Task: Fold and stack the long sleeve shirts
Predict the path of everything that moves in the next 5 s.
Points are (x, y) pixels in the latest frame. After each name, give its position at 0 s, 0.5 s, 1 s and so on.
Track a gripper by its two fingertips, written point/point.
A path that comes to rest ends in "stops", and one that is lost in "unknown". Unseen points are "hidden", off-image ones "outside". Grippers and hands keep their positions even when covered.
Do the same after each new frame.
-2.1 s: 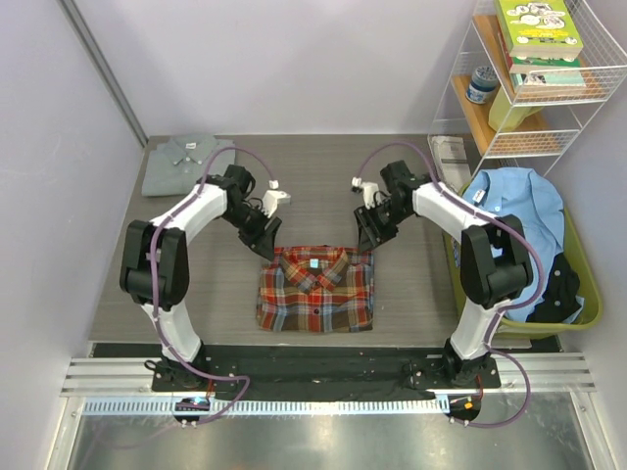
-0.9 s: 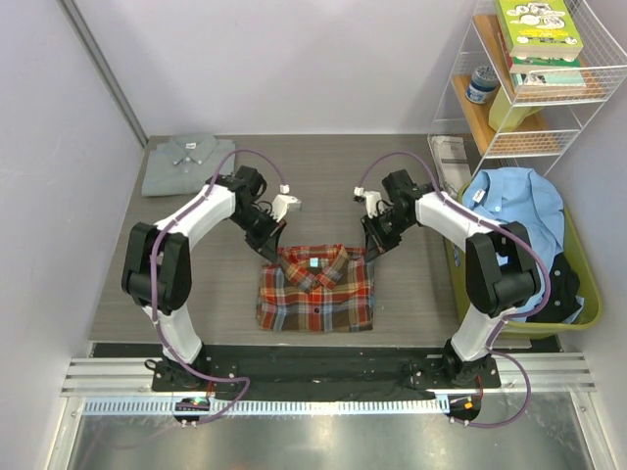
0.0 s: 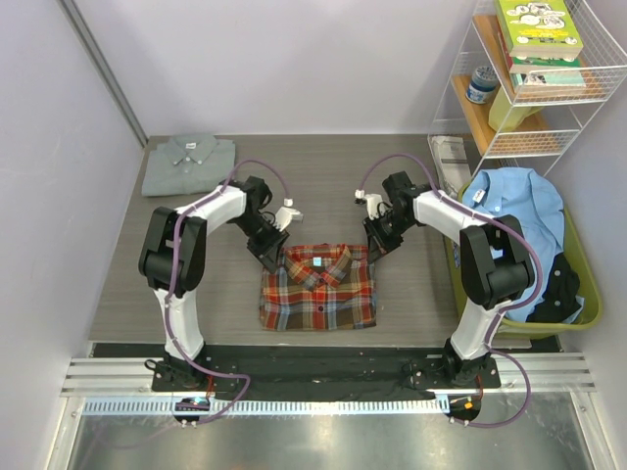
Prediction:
red plaid shirt: (318, 287) (318, 282) (319, 273) (319, 271) (319, 271) (319, 258) (322, 250) (322, 248) stops
robot's left gripper: (273, 270)/(275, 272) (273, 252)/(273, 252) (271, 254)/(271, 254) (244, 194)/(267, 210) (289, 267)/(304, 277) (289, 285)/(303, 275) (258, 235)/(274, 229) (222, 264)/(242, 243) (220, 273)/(239, 250) (250, 270)/(263, 247) (271, 260)/(282, 236)
robot's right gripper: (371, 261)/(371, 261) (371, 255)/(371, 255) (372, 251)/(372, 251) (361, 208)/(379, 197) (346, 290)/(359, 291) (345, 281)/(356, 292) (356, 245)/(364, 246) (288, 282)/(290, 277) (284, 287)/(284, 287) (285, 266)/(285, 266) (278, 266)/(278, 266)

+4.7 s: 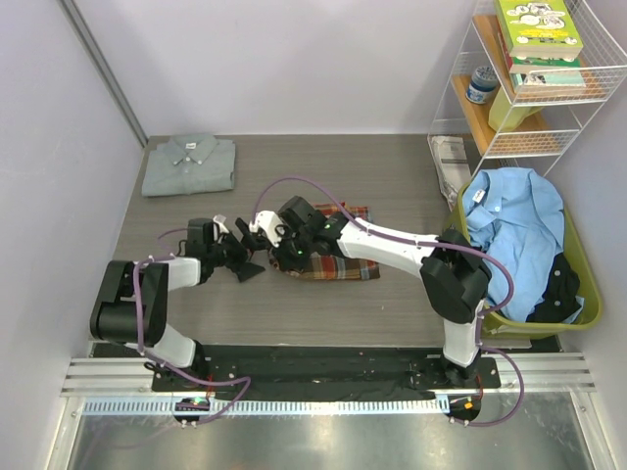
red plaid shirt: (324, 244) (319, 246) (311, 242) (284, 204) (256, 163) (246, 153) (236, 144) (232, 138) (230, 135) (223, 138) (209, 142)
robot's left gripper: (263, 267)/(275, 244) (277, 251)/(286, 233) (274, 237)/(275, 236) (251, 174)/(252, 174) (234, 131)/(235, 132) (227, 126)/(228, 126) (223, 117)/(224, 117) (223, 114)/(223, 114) (220, 107)/(220, 107) (211, 112)/(211, 112) (183, 112)/(183, 111)
robot's right gripper: (282, 268)/(282, 268) (271, 261)/(271, 261) (264, 255)/(270, 245) (322, 216)/(343, 200) (325, 222)/(346, 206) (327, 223)/(349, 207) stops

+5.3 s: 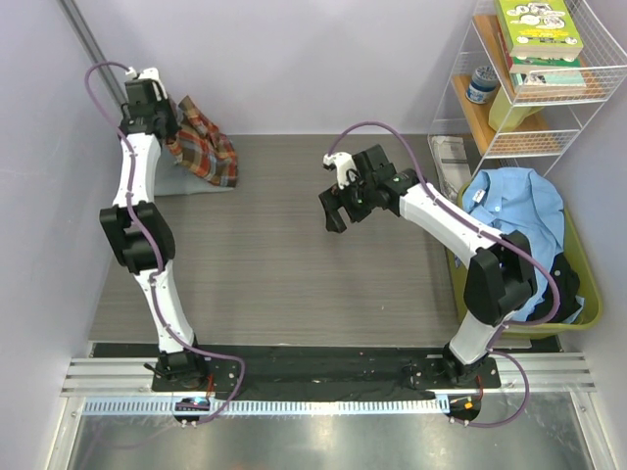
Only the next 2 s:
red plaid shirt: (199, 146) (191, 154) (184, 161) stops
robot's left gripper: (173, 125)/(173, 125) (159, 140)/(163, 139) (130, 145)/(163, 147) (148, 170)/(178, 174) (152, 178)/(181, 179)
robot's right gripper: (328, 228)/(349, 212) (326, 230)/(347, 214) (327, 228)/(350, 212) (331, 224)/(355, 208) (338, 222)/(362, 208)

